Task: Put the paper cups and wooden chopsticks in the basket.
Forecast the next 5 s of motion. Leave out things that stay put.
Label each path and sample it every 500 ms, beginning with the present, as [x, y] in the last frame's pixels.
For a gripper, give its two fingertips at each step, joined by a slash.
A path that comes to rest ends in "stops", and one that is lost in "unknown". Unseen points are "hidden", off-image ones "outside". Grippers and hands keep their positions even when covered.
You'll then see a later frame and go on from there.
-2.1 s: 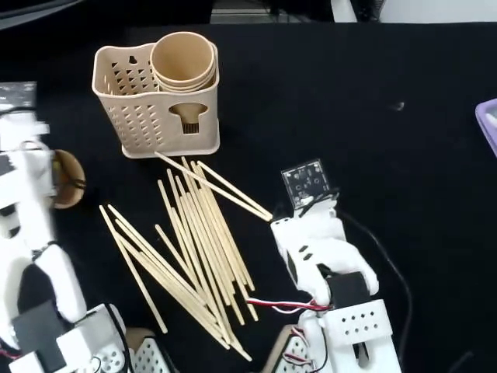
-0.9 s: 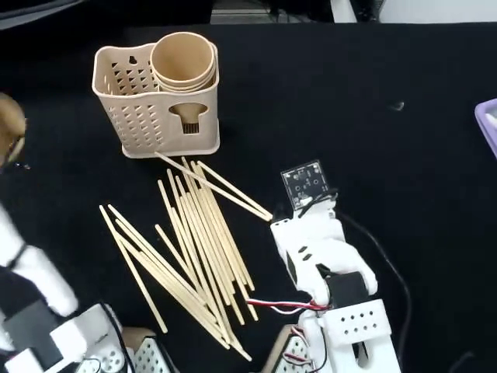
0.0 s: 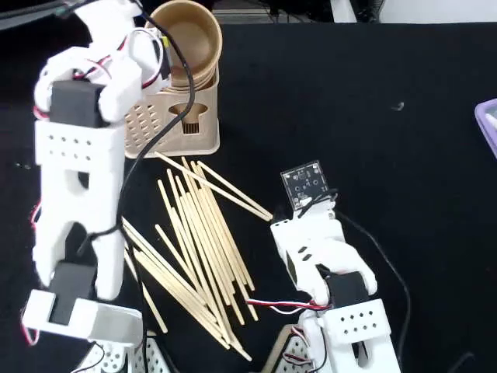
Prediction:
brown paper cup: [185, 43] [189, 52] [182, 61] stops
wooden chopstick: [212, 186] [212, 186] [212, 186] [212, 186] [212, 186] [212, 186] [218, 189] [231, 194] [237, 196] stops
left gripper: [158, 47]/[166, 43] [165, 51]/[177, 48] [138, 49]/[164, 46] [103, 130]/[122, 126] [68, 211]/[81, 207] [92, 239]/[105, 235] [96, 244]/[109, 239] stops
right gripper: [276, 210]/[286, 207] [276, 210]/[286, 207] [275, 211]/[284, 208] [265, 218]/[276, 213] [256, 225]/[268, 218] [249, 226]/[269, 211] [250, 225]/[271, 208] [259, 224]/[278, 208] [256, 227]/[276, 210] [250, 221]/[267, 207] [250, 213]/[257, 207]

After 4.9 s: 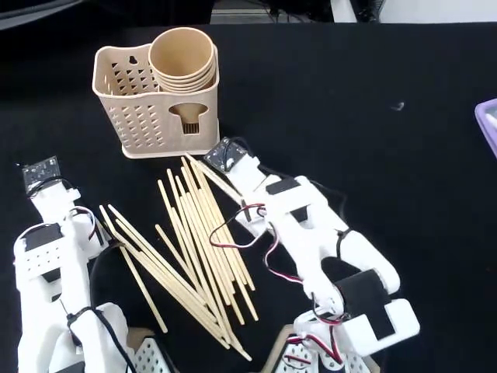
wooden chopstick: [236, 197] [239, 200] [225, 155] [172, 105] [118, 54] [116, 56] [118, 56] [122, 74] [126, 92] [129, 102] [130, 108]
wooden chopstick: [248, 204] [250, 207] [236, 162] [181, 112] [126, 61] [124, 62] [124, 61] [132, 70] [139, 78] stops
right gripper: [248, 211]/[256, 205] [255, 220]/[262, 214] [247, 183]/[256, 176] [171, 107]/[180, 99] [96, 31]/[105, 23] [91, 29]/[101, 21] [101, 45]/[113, 37] [131, 85]/[148, 73] [162, 124]/[183, 110] [192, 183]/[211, 170] [213, 216]/[231, 204]

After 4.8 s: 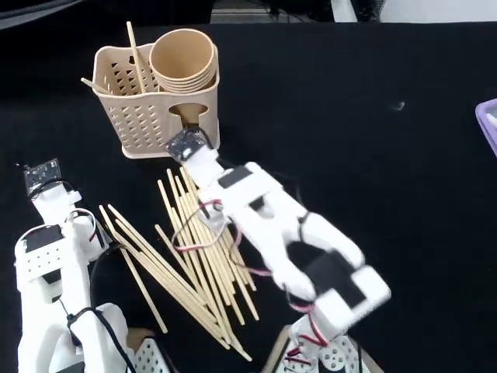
wooden chopstick: [140, 78] [140, 78] [140, 78] [140, 78] [140, 78] [140, 78] hidden hidden hidden [123, 80] [123, 80]
wooden chopstick: [226, 228] [236, 225] [239, 212] [236, 204] [242, 225] [232, 211] [192, 156] [145, 92] [123, 70] [130, 88] [130, 89]
wooden chopstick: [219, 222] [229, 218] [233, 224] [234, 227] [235, 226] [227, 212] [188, 156] [142, 92] [120, 71] [126, 90] [127, 90]
right gripper: [210, 218]/[228, 205] [219, 213]/[235, 202] [222, 207]/[233, 200] [222, 208]/[239, 197] [219, 216]/[232, 206] [217, 206]/[225, 200] [170, 137]/[178, 132] [112, 53]/[121, 50] [83, 26]/[101, 19] [126, 90]/[150, 76] [181, 177]/[202, 164]

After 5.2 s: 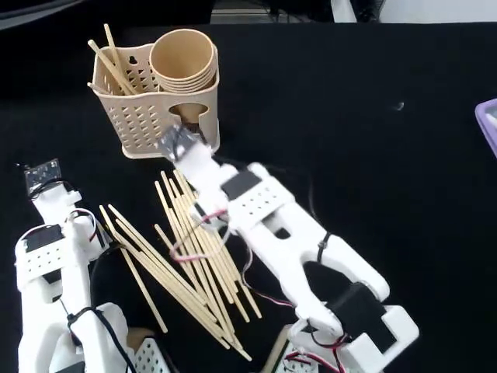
wooden chopstick: [228, 255] [228, 255] [228, 255] [228, 253] [238, 252] [238, 252] [241, 251] [268, 240] [200, 146] [142, 80] hidden
wooden chopstick: [205, 221] [205, 221] [205, 221] [208, 220] [217, 219] [218, 218] [221, 217] [226, 202] [169, 113] [127, 60] hidden
wooden chopstick: [206, 232] [206, 232] [206, 232] [208, 233] [219, 235] stops
right gripper: [202, 218]/[221, 204] [205, 230]/[224, 216] [203, 225]/[221, 211] [199, 232]/[218, 218] [209, 227]/[225, 215] [213, 224]/[230, 212] [217, 221]/[228, 214] [227, 208]/[234, 202] [155, 105]/[164, 98] [94, 25]/[104, 23] [77, 20]/[98, 11]

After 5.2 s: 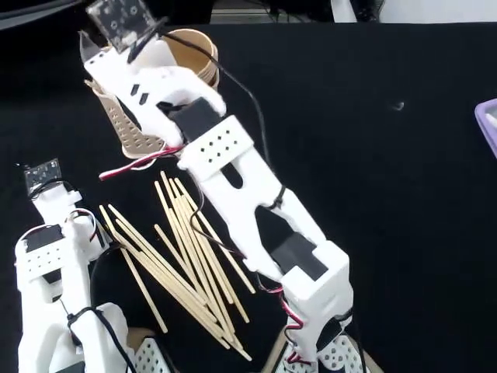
wooden chopstick: [215, 235] [215, 235] [215, 235] [215, 235] [214, 234] [214, 235] [216, 236] [217, 236] [218, 235] [219, 224] [221, 214]
wooden chopstick: [216, 259] [216, 259] [216, 259] [215, 258] [212, 253] [210, 251] [212, 251] [212, 250] [214, 246] [219, 235] [225, 223]
right gripper: [81, 33]/[109, 19] [112, 64]/[139, 49] [164, 166]/[185, 152] [197, 236]/[217, 222] [197, 237]/[216, 223] [195, 237]/[214, 224] [198, 243]/[215, 229] [198, 239]/[214, 227] [200, 235]/[215, 224] [209, 228]/[221, 218] [217, 221]/[226, 213]

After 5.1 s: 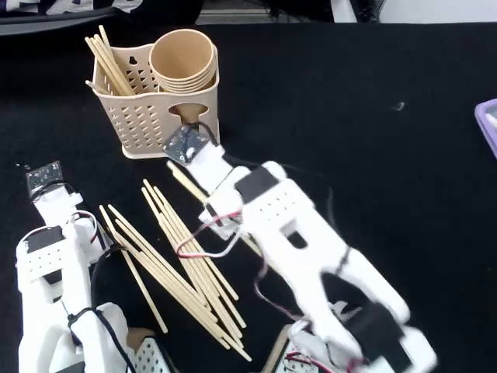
wooden chopstick: [221, 211] [174, 130] [124, 66] [119, 51] [123, 65] [134, 81] stops
wooden chopstick: [226, 221] [180, 138] [128, 72] [121, 56] [121, 68] [127, 82] stops
wooden chopstick: [133, 269] [133, 269] [133, 269] [133, 269] [133, 269] [133, 269] [133, 269] [133, 269] [133, 269] [133, 269] [120, 271]
wooden chopstick: [169, 284] [169, 284] [169, 284] [169, 284] [169, 284] [169, 284] [169, 284] [169, 284] [169, 284] [164, 284] [141, 296]
wooden chopstick: [177, 296] [177, 296] [177, 296] [177, 296] [177, 296] [177, 296] [177, 296] [177, 296] [177, 296] [174, 300] [161, 310]
left gripper: [99, 247]/[114, 243] [99, 247]/[114, 243] [98, 246]/[112, 241] [98, 246]/[112, 241] [98, 246]/[112, 241] [98, 246]/[112, 241] [96, 244]/[114, 239] [90, 241]/[118, 235] [101, 246]/[147, 236] [107, 256]/[147, 246] [109, 242]/[123, 238]
right gripper: [219, 219]/[228, 212] [165, 132]/[176, 123] [92, 34]/[105, 25] [96, 14]/[114, 5] [134, 53]/[158, 41] [185, 97]/[208, 85] [228, 180]/[248, 169] [255, 221]/[272, 211] [259, 219]/[275, 211] stops

